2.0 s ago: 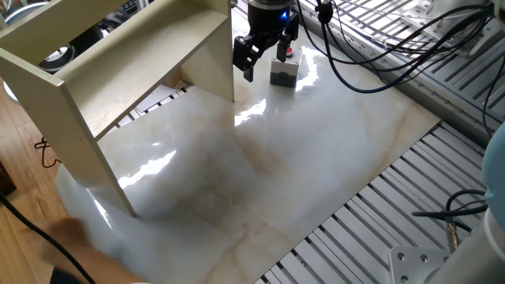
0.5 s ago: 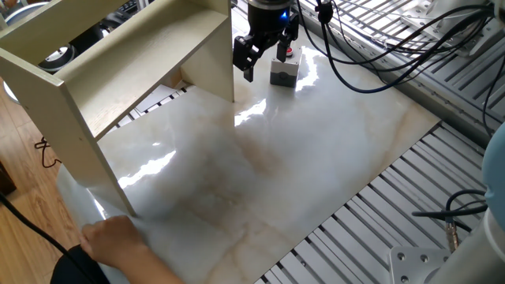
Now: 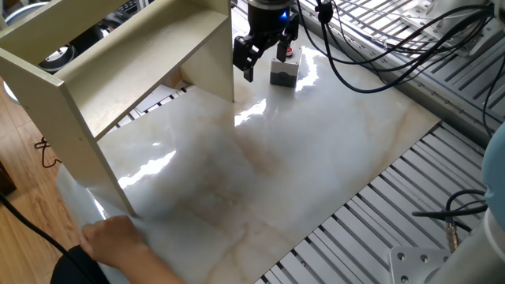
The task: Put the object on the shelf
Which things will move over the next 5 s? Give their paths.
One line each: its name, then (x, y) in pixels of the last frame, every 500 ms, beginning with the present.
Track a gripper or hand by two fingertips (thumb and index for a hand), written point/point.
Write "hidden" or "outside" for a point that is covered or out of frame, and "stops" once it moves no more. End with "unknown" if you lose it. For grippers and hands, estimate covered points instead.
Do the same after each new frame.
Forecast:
grey box with red button: (286, 66) (286, 66) (286, 66) (286, 66) (286, 66) (286, 66) (286, 66) (286, 66) (286, 66) (288, 69) (296, 75)
human hand: (82, 239)/(90, 225) (82, 239)/(90, 225) (82, 239)/(90, 225) (82, 238)/(90, 225) (87, 233)/(104, 217) (212, 163)/(229, 151) (247, 124)/(274, 115) (256, 111)/(287, 103) (264, 76)/(303, 77) (269, 76)/(306, 77) (274, 84)/(318, 84)
gripper: (251, 78)/(281, 61) (251, 78)/(281, 61) (257, 81)/(274, 69) (271, 85)/(283, 71) (281, 84)/(292, 70) (285, 80)/(297, 62) (282, 76)/(295, 54) (283, 68)/(293, 47) (281, 64)/(289, 43) (281, 63)/(287, 40) (286, 64)/(292, 39)

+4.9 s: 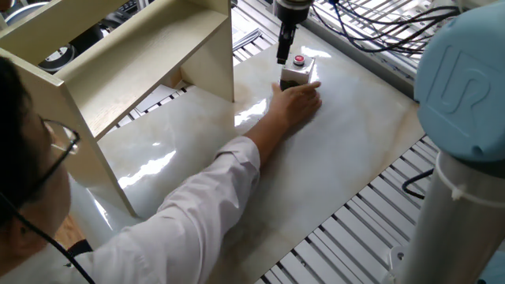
grey box with red button: (297, 75) (294, 77) (287, 87) (278, 101) (274, 118) (273, 126) (273, 126) (273, 126) (275, 125) (297, 117) (320, 112)
human hand: (275, 84)/(320, 84) (273, 85)/(313, 85) (266, 97)/(304, 96) (258, 114)/(297, 109) (256, 132)/(299, 121) (256, 140)/(298, 129) (256, 140)/(295, 130) (256, 140)/(295, 131) (257, 139)/(296, 131) (277, 128)/(315, 126) (299, 120)/(337, 123)
gripper: (282, 62)/(288, 38) (295, 66)/(302, 42) (297, 71)/(304, 49) (297, 77)/(307, 57) (295, 78)/(307, 59) (293, 76)/(306, 60) (305, 62)/(316, 48) (305, 62)/(315, 50) (298, 66)/(310, 55) (295, 73)/(308, 61) (298, 82)/(309, 68)

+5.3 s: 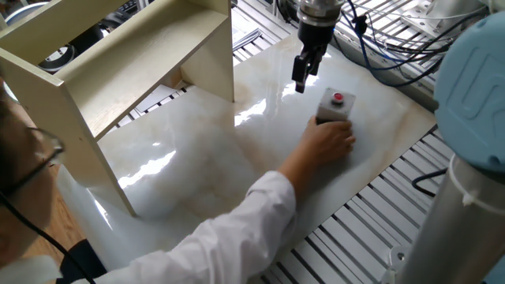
grey box with red button: (335, 110) (344, 108) (353, 104) (355, 101) (339, 94) (323, 83) (321, 84) (322, 84) (324, 83) (323, 80) (321, 76)
human hand: (313, 118)/(351, 123) (321, 116)/(360, 123) (328, 112)/(368, 119) (329, 108)/(370, 115) (317, 100)/(354, 107) (302, 90)/(335, 97) (296, 99)/(328, 103) (261, 134)/(288, 133) (138, 219)/(167, 214) outside outside
gripper: (299, 90)/(312, 73) (304, 92)/(314, 72) (330, 93)/(338, 72) (347, 93)/(355, 71) (350, 91)/(358, 70) (334, 87)/(343, 66) (317, 83)/(326, 63) (313, 85)/(323, 65) (319, 78)/(319, 78) (322, 75)/(322, 75) (316, 71)/(316, 71)

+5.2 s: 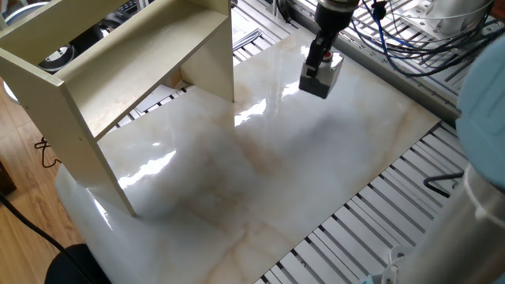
grey box with red button: (320, 74) (317, 64) (313, 54) (309, 43) (296, 40) (280, 39) (252, 32) (227, 26) (214, 28) (202, 31) (187, 37)
gripper: (316, 68)/(316, 68) (312, 57)/(312, 57) (311, 47)/(311, 47) (305, 34)/(305, 34) (283, 34)/(283, 34) (274, 34)/(275, 33) (254, 27)/(255, 27) (219, 19)/(220, 18) (205, 17)/(205, 16) (194, 24)/(194, 24) (182, 34)/(182, 34)

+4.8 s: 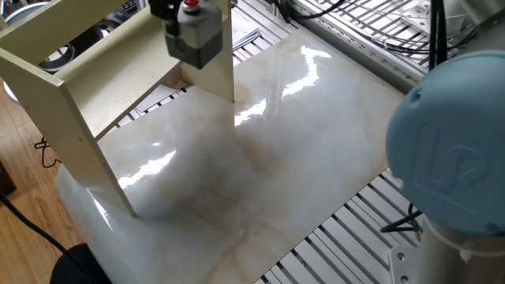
grey box with red button: (194, 32) (181, 38) (174, 37) (168, 35) stops
gripper: (188, 30)/(188, 30) (175, 36)/(175, 36) (168, 34)/(169, 34) (162, 30)/(162, 30) (156, 34)/(165, 26) (154, 36)/(165, 24) (153, 39)/(169, 21) (152, 40)/(173, 15) (157, 33)/(177, 5) (186, 20)/outside (227, 10)/(227, 10)

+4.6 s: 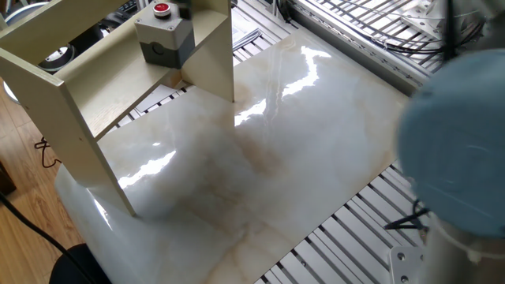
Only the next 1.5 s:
human hand: outside (36, 271)/(50, 256) (116, 88)/(132, 68) (144, 28)/(170, 2)
gripper: (194, 17)/outside (230, 10)/(230, 10) (260, 14)/(260, 14) (278, 21)/(278, 20)

